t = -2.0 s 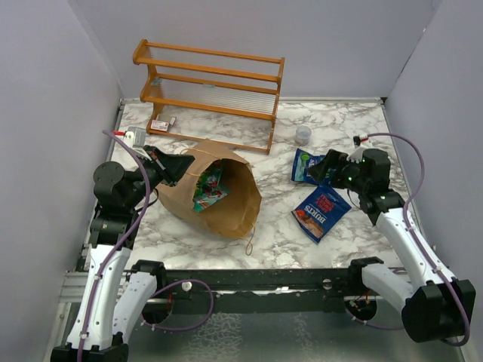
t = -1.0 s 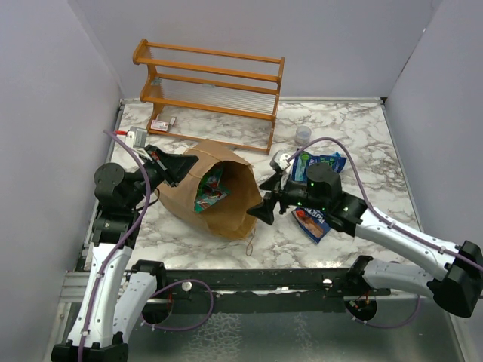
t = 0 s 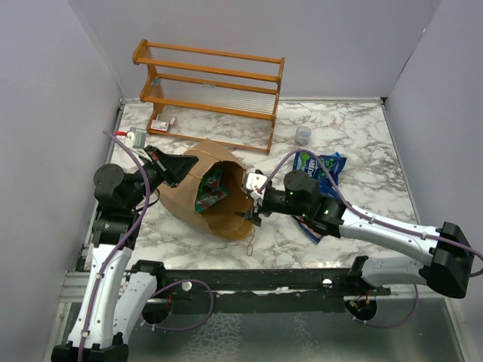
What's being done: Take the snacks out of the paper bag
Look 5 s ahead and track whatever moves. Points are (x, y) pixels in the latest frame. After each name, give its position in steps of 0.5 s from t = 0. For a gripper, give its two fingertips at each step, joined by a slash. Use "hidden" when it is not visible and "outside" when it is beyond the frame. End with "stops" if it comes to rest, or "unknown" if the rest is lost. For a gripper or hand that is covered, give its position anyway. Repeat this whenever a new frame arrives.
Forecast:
teal candy packet: (210, 189) (210, 189) (210, 190) (209, 190) (208, 190) (206, 187) (206, 187) (211, 189) (218, 193) (226, 195) (272, 169)
robot's left gripper: (197, 156)/(197, 156) (202, 162)/(202, 162) (204, 162)/(204, 162) (204, 160)/(204, 160) (204, 160)/(204, 160) (204, 160)/(204, 160) (200, 157)/(200, 157) (196, 156)/(196, 156) (195, 157)/(195, 157) (190, 153)/(190, 153) (182, 153)/(182, 153)
robot's right gripper: (236, 211)/(242, 185) (229, 213)/(230, 198) (218, 196)/(225, 185) (211, 176)/(222, 171) (208, 180)/(225, 173) (211, 171)/(213, 170) (207, 176)/(208, 175) (215, 185)/(216, 184) (220, 190)/(221, 190) (234, 195)/(235, 194) (281, 168)/(282, 167)

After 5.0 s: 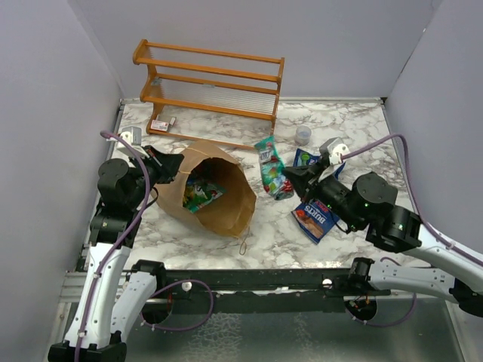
teal candy packet: (272, 169) (316, 180) (325, 182) stops
robot's left gripper: (182, 153)/(182, 153) (185, 151)/(185, 151) (187, 153)/(187, 153) (188, 152)/(188, 152) (188, 154)/(188, 154) (189, 154)/(189, 154) (190, 155)/(190, 155) (200, 161)/(200, 161) stops
robot's right gripper: (282, 168)/(283, 167) (321, 170)/(322, 169) (312, 186)/(314, 186) (304, 182)/(314, 181) (284, 170)/(310, 163) (283, 170)/(308, 161) (274, 179)/(295, 166) (246, 223)/(252, 198) (208, 222)/(221, 208) (203, 206)/(223, 195) (186, 198)/(210, 187)

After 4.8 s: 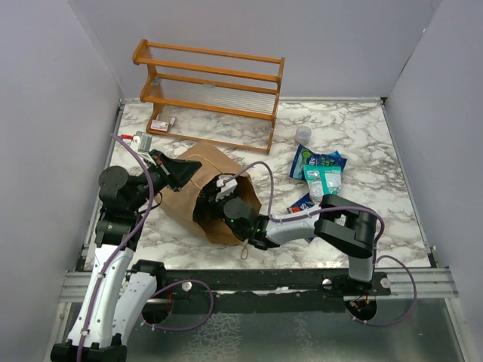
yellow-green candy packet: hidden hidden hidden (204, 196) (216, 189) (257, 176) (292, 170) (294, 181) (290, 184) stops
robot's left gripper: (201, 161)/(201, 161) (202, 161)/(202, 161) (201, 160)/(201, 160) (199, 160)/(199, 160) (194, 158)/(194, 158) (189, 156)/(189, 156) (188, 157)/(188, 157) (189, 158)/(189, 158) (199, 162)/(199, 162) (201, 167)/(201, 167) (201, 168)/(201, 168)
robot's right gripper: (192, 202)/(216, 189) (187, 200)/(208, 191) (195, 196)/(198, 194) (208, 194)/(210, 192) (228, 188)/(230, 186) (277, 176)/(280, 174) (309, 164)/(311, 164) (302, 182)/(304, 182) (297, 182)/(309, 181) (274, 190)/(288, 173) (233, 235)/(237, 208)

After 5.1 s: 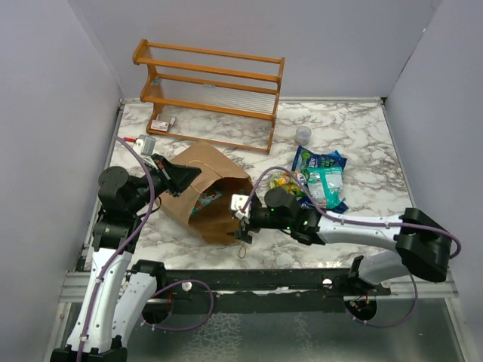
brown paper bag: (211, 193) (210, 193) (208, 193) (205, 188) (202, 185) (203, 189) (203, 192) stops
teal Fox's candy packet: (203, 199) (202, 200) hidden hidden hidden hidden hidden (198, 214) (195, 213) (194, 213) (203, 215)
robot's right gripper: (227, 232)/(231, 206) (216, 215)/(215, 193) (211, 207)/(208, 188) (208, 195)/(207, 178) (205, 184)/(205, 182) (206, 177)/(206, 176) (217, 199)/(216, 197) (219, 213)/(217, 198) (209, 210)/(206, 194) (210, 204)/(210, 202) (217, 209)/(217, 207)

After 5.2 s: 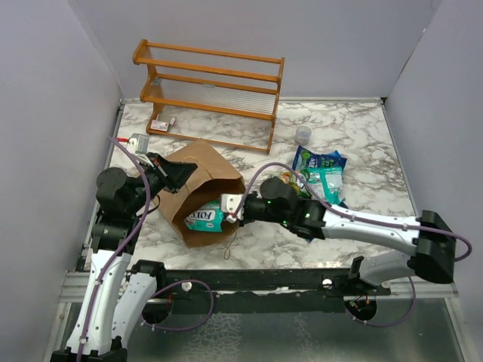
teal Fox's candy packet: (207, 216) (252, 188) (296, 131) (299, 141) (302, 151) (304, 158) stops
robot's right gripper: (223, 206)/(223, 204) (268, 182)/(269, 180) (314, 138)/(316, 137) (310, 160)/(313, 160) (281, 164)/(293, 159) (229, 231)/(230, 209) (200, 213)/(203, 200) (194, 204)/(196, 196) (188, 194)/(191, 185) (190, 203)/(194, 191) (187, 209)/(193, 190)

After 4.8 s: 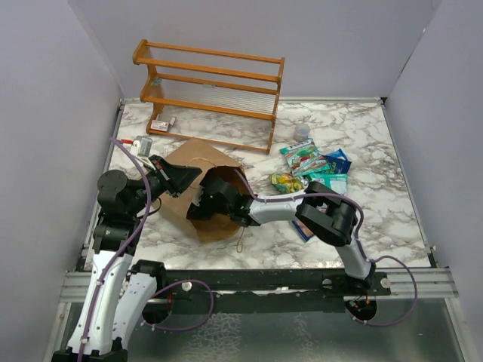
brown paper bag: (202, 190) (197, 189) (195, 189) (202, 194) (211, 196) (214, 200) (213, 203) (206, 199) (203, 200) (199, 201) (195, 202)
robot's left gripper: (201, 168)/(201, 168) (202, 170)/(202, 170) (202, 169)/(202, 169) (209, 170)/(209, 170) (229, 180)/(229, 180) (220, 181)/(220, 181) (217, 185)/(217, 185) (216, 181)/(216, 181) (205, 176)/(205, 176) (210, 177)/(210, 177) (214, 181)/(214, 181)
robot's right gripper: (194, 209)/(199, 192) (176, 205)/(184, 184) (187, 210)/(194, 191) (193, 216)/(202, 197) (200, 220)/(211, 201) (212, 222)/(220, 205) (207, 217)/(213, 198) (203, 213)/(206, 202) (208, 217)/(207, 200) (195, 211)/(192, 195) (184, 205)/(181, 190)

